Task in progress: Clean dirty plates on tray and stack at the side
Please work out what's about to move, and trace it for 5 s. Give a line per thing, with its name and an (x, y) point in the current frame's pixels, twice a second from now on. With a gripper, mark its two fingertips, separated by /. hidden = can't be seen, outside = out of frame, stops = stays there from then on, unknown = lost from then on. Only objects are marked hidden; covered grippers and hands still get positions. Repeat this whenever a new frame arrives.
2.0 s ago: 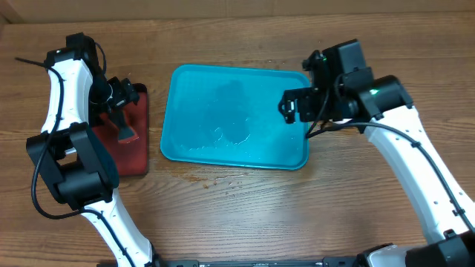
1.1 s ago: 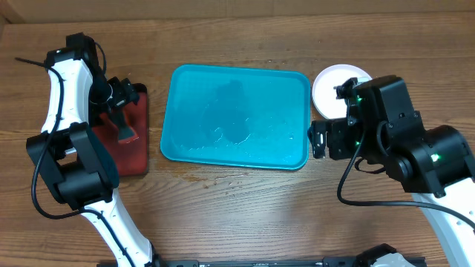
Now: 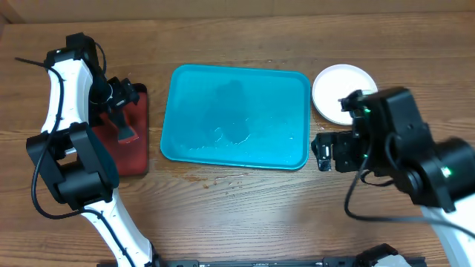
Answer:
robot's left gripper: (105, 123)/(135, 104) (105, 122)/(135, 103) (105, 122)/(135, 103) (105, 122)/(135, 103) (105, 122)/(135, 103) (105, 122)/(135, 103) (105, 122)/(135, 103) (106, 129)/(136, 110) (103, 124)/(134, 104) (88, 117)/(122, 95) (102, 116)/(141, 98)
robot's right gripper: (314, 147)/(356, 141) (341, 149)/(380, 148) (335, 157)/(371, 148) (334, 154)/(369, 143) (336, 153)/(372, 147) stops

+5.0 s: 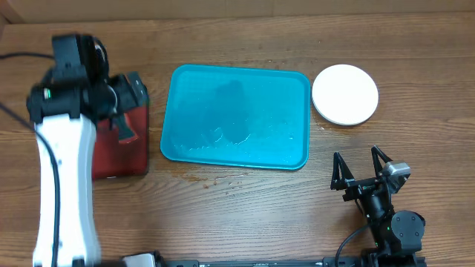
robot's left gripper: (102, 116)/(141, 98) (105, 160)/(147, 146) (123, 150)/(164, 150) (127, 149)/(167, 150) (117, 157)/(155, 150) (118, 163)/(156, 156) stops

